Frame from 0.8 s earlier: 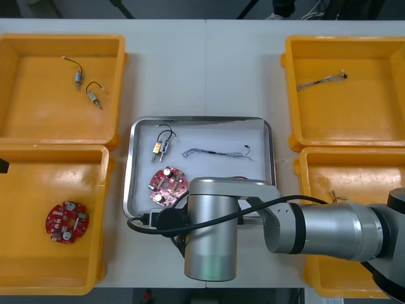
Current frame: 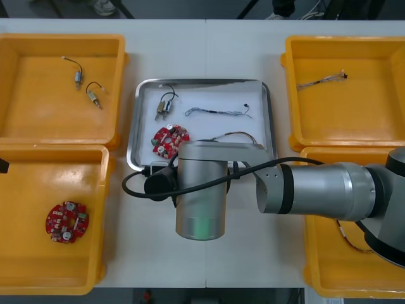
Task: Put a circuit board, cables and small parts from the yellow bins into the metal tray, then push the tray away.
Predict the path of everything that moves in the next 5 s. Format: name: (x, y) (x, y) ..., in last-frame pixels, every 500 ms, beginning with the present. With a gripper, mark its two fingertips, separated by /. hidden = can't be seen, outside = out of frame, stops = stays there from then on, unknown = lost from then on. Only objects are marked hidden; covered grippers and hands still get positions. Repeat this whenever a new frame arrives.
metal tray: (202, 125) (201, 103) (199, 80) (200, 65) (201, 60) stops
robot's right gripper: (202, 173)/(202, 168) (199, 137)/(199, 132) (198, 119)/(198, 114) (198, 103)/(198, 99) (196, 105)/(198, 86) (190, 112)/(196, 92) (211, 140)/(219, 118) (235, 133)/(251, 114) (299, 141)/(321, 133) (363, 157)/(388, 155) (389, 186)/outside

